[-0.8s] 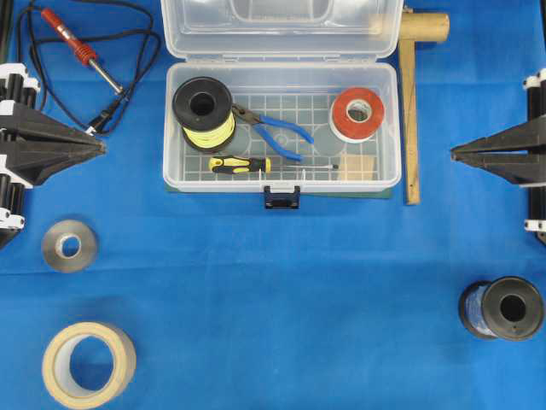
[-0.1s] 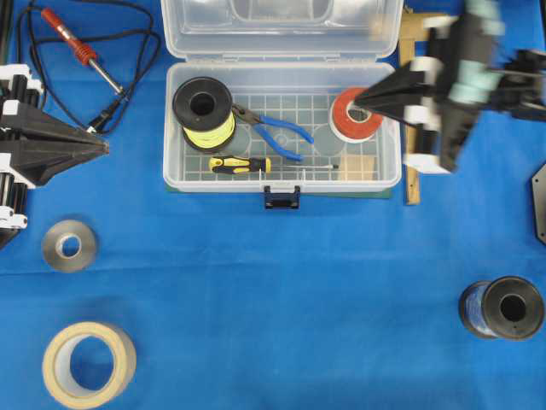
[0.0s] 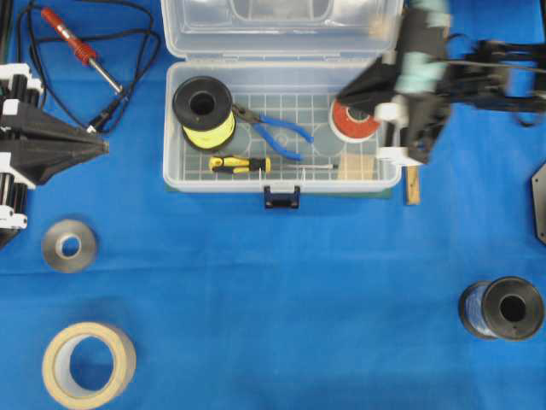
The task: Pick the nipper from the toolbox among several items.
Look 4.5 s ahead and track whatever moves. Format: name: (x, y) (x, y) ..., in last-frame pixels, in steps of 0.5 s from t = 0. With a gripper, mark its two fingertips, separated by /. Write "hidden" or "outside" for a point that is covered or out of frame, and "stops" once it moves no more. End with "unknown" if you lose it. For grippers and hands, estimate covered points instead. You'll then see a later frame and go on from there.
blue-handled nipper: (274, 132) (274, 132) (274, 132) (275, 125) (285, 124) (299, 171) (290, 228) (283, 276) stops
robot's left gripper: (101, 148)/(101, 153) (101, 148)/(101, 153) (105, 138)/(105, 143) stops
robot's right gripper: (338, 111)/(342, 94) (283, 131)/(297, 85) (276, 147)/(289, 108) (282, 131)/(285, 120) (297, 91)/(302, 77) (308, 181)/(309, 165) (290, 274)/(291, 260) (297, 279)/(299, 265) (308, 271)/(310, 213) unknown

